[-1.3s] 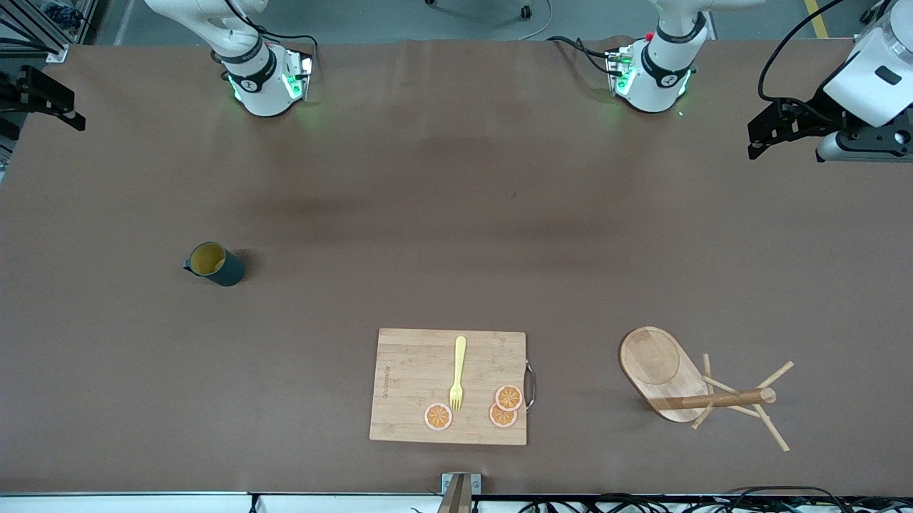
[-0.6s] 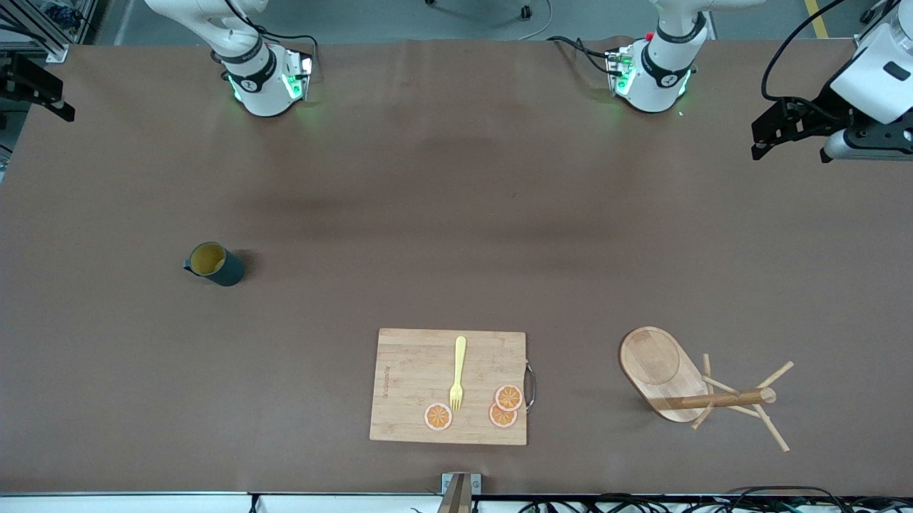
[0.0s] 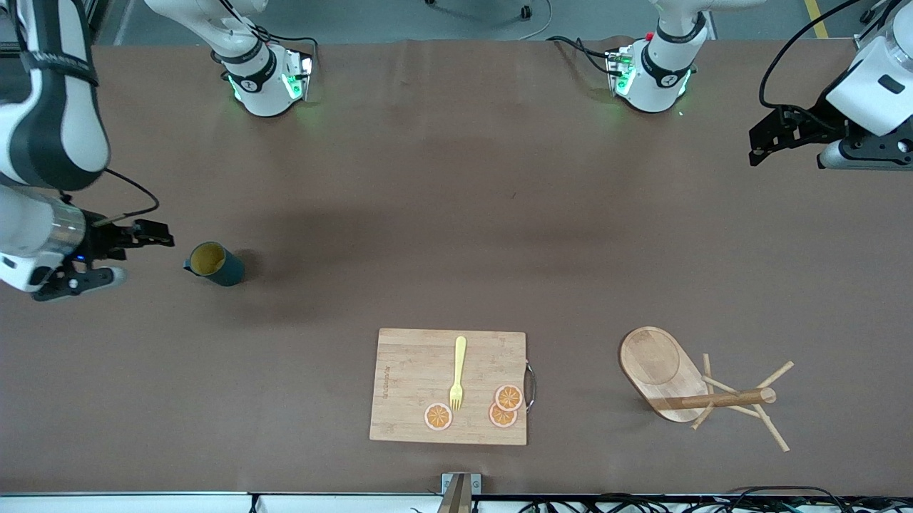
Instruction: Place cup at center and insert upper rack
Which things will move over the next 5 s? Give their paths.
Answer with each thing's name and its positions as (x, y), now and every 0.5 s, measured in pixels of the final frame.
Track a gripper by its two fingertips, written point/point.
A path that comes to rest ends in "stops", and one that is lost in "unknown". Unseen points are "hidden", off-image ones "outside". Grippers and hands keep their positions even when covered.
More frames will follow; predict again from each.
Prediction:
dark teal cup: (215, 264) (217, 263) (219, 263) (233, 259) (309, 235) (393, 217) (465, 212) (479, 217) stops
robot's left gripper: (753, 161)/(816, 163) (748, 167)/(808, 166) (743, 169)/(802, 163) (741, 169)/(801, 163) (740, 169)/(800, 163) (736, 171)/(795, 166) (725, 185)/(782, 180) (686, 214)/(739, 210) (610, 190)/(659, 182) (512, 156)/(555, 141) (449, 167)/(483, 147)
robot's right gripper: (123, 253)/(168, 241) (164, 276)/(200, 253) (183, 281)/(211, 258) (206, 270)/(211, 266) (256, 250)/(258, 249) (382, 208)/(384, 208) (453, 209)/(455, 209) (455, 217)/(473, 221) (392, 207)/(435, 212) (222, 244)/(268, 235) (99, 238)/(150, 235)

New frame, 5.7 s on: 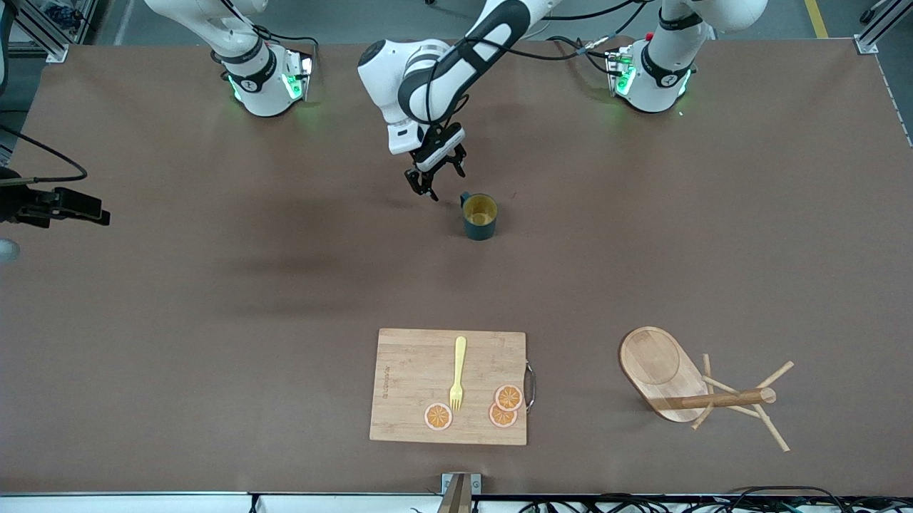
dark teal cup: (479, 217) (479, 217) (480, 217) (487, 223) (512, 239) (570, 272) (627, 305) (651, 336) (666, 362) (688, 376) (708, 388)
robot's left gripper: (437, 197)/(461, 175) (455, 212)/(476, 191) (464, 214)/(475, 204) (462, 214)/(467, 209) (488, 231)/(494, 224) (565, 259)/(571, 251) (609, 291)/(615, 283) (634, 328)/(637, 319) (658, 352)/(659, 342) (686, 366)/(684, 356) (711, 378)/(707, 368)
robot's right gripper: (50, 221)/(105, 219) (44, 188)/(100, 185) (35, 155)/(93, 151) (24, 153)/(84, 149) (18, 150)/(78, 147) (16, 154)/(77, 152) (30, 158)/(89, 155) (32, 152)/(90, 149) (32, 151)/(90, 148) (29, 150)/(88, 147) (18, 144)/(78, 141)

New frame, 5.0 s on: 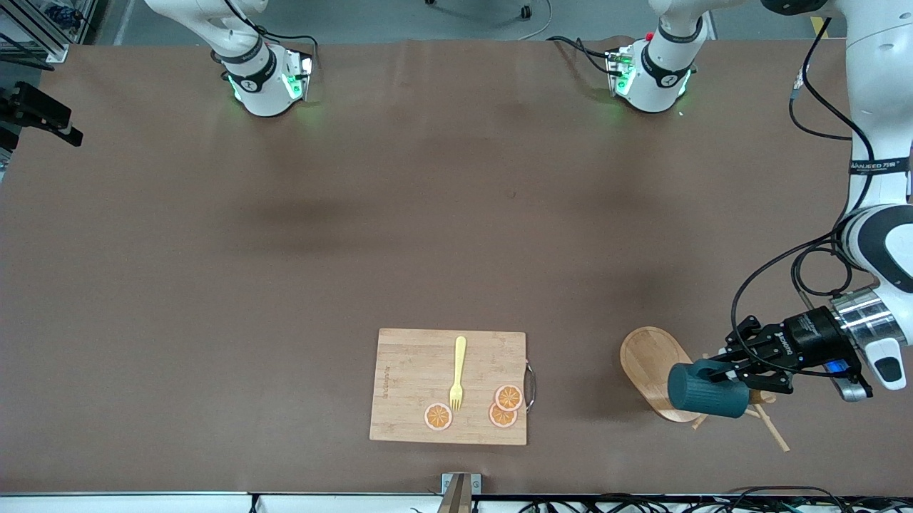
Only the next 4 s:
robot's left gripper: (712, 378)/(708, 368) (718, 381)/(714, 371) (722, 391)/(710, 360) (735, 362)/(744, 328) (754, 282)/(798, 270) (728, 197)/(786, 194) (729, 157)/(788, 155) (740, 152)/(799, 150) (750, 149)/(809, 149)

